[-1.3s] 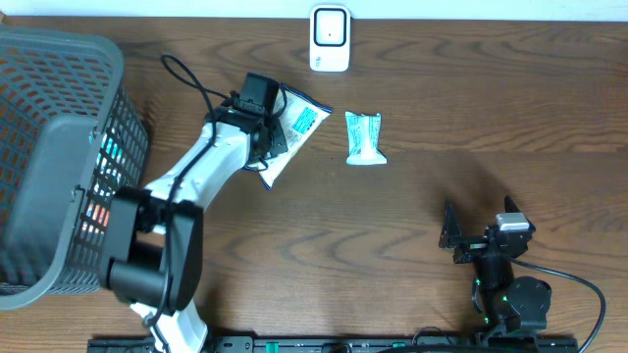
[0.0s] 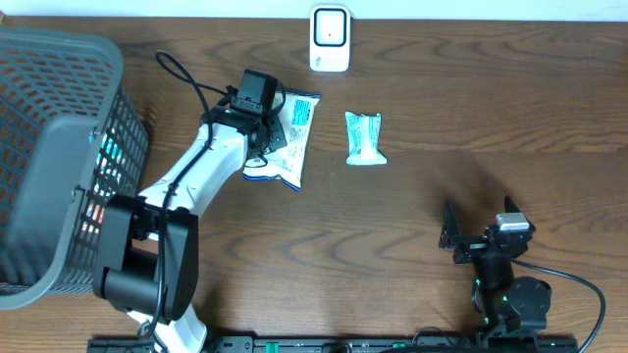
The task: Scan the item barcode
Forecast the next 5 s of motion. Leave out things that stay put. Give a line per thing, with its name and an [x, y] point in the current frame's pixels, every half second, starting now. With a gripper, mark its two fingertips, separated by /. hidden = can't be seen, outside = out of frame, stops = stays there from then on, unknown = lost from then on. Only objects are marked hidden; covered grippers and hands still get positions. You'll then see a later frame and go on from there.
white snack bag with blue edges: [283, 138] [283, 138] [283, 138] [283, 138] [289, 143] [290, 146] [292, 146] [297, 145] [303, 143] stops
left gripper: [263, 137]/[276, 143] [267, 139]/[280, 145] [271, 141]/[284, 147] [275, 142]/[287, 149] [293, 150]/[307, 157] [288, 145]/[302, 151] [273, 126]/[287, 132] [275, 126]/[288, 132] [276, 126]/[290, 132] [277, 128]/[291, 135] [273, 139]/[286, 145]

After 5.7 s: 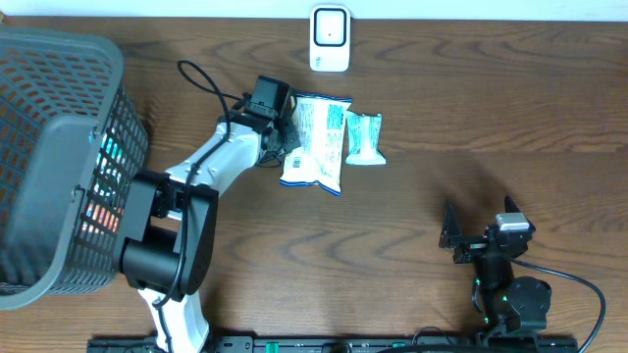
left gripper: [278, 138]/[291, 144] [230, 105]/[244, 117] [148, 106]/[166, 124] [43, 108]/[56, 123] [22, 117]/[37, 126] [40, 133]/[46, 152] [60, 150]/[59, 179] [78, 166]/[73, 199] [96, 183]/[87, 219] [95, 185]/[85, 214] [65, 191]/[57, 219]

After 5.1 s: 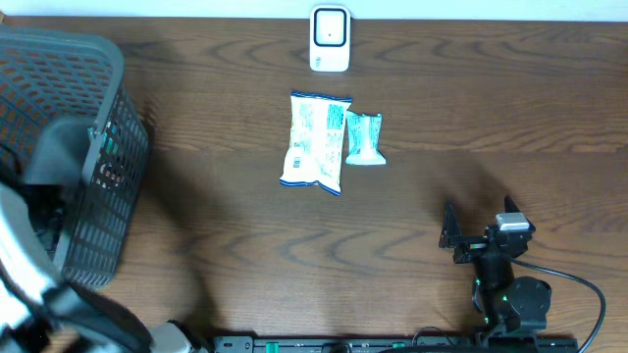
small orange tissue pack: hidden [20, 157] [144, 100] [290, 82] [378, 114] [404, 140] [411, 144] stops
left gripper: [58, 192]/[50, 221] [3, 150]/[39, 167] [131, 91]/[161, 117] [283, 72]/[302, 99] [375, 103]/[384, 129] [398, 126]/[404, 153] [357, 96]/[364, 126] [246, 78]/[254, 108] [112, 83]/[119, 111] [15, 86]/[20, 113] [51, 88]/[71, 111]

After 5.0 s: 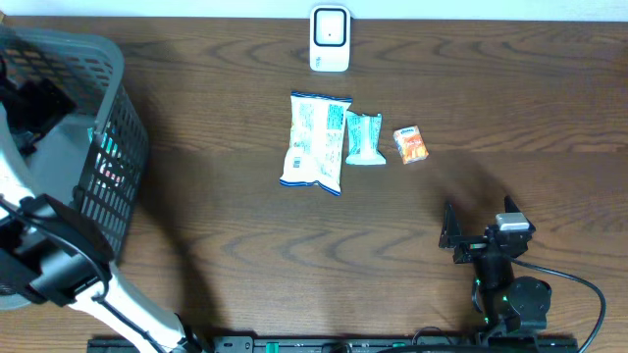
small teal tissue pack: [104, 140] [104, 140] [105, 138] [105, 136] [105, 135] hidden [45, 106] [120, 102] [245, 95] [349, 92] [365, 98]
dark green packet with round label: [109, 173] [109, 173] [110, 170] [111, 168] [111, 168] [108, 180] [106, 188] stops
left gripper: [51, 88]/[71, 111] [74, 101]/[87, 129] [88, 107]/[97, 137] [92, 111]/[100, 142] [94, 117]/[99, 144] [85, 120]/[89, 145] [50, 106]/[56, 132] [107, 91]/[113, 118] [234, 82]/[239, 110] [340, 77]/[343, 104] [358, 84]/[363, 111]

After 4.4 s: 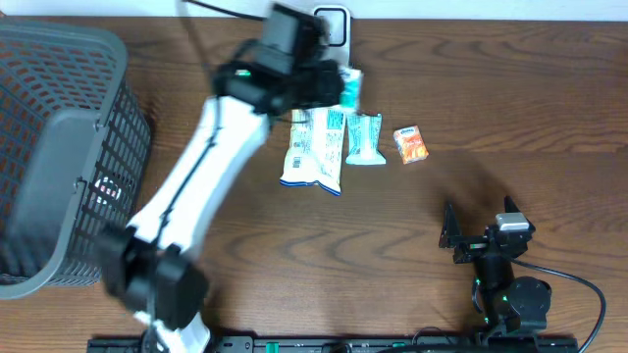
small teal tissue pack: [345, 90] [362, 97] [378, 104] [391, 109] stops
left gripper: [337, 76]/[339, 103] [354, 83]/[359, 109] [372, 90]/[379, 116] [377, 89]/[385, 115] [332, 56]/[337, 86] [123, 38]/[129, 73] [17, 94]/[21, 127] [56, 110]/[48, 142] [76, 124]/[67, 155] [94, 146]/[83, 178] [102, 164]/[91, 196]

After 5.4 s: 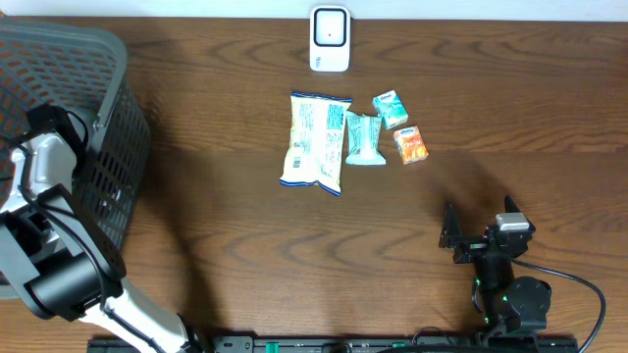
dark green packet with round label: [105, 192] [105, 192] hidden hidden hidden [111, 120] [262, 123] [353, 161] [367, 182] [370, 174] [369, 171]
left gripper: [108, 174]/[96, 203] [107, 176]/[96, 202] [100, 168]/[89, 195] [82, 159]/[79, 184] [22, 138]/[59, 155] [96, 109]/[129, 131] [256, 109]/[270, 139] [356, 145]/[356, 175] [373, 166]/[365, 196] [376, 159]/[369, 189] [376, 155]/[368, 185]

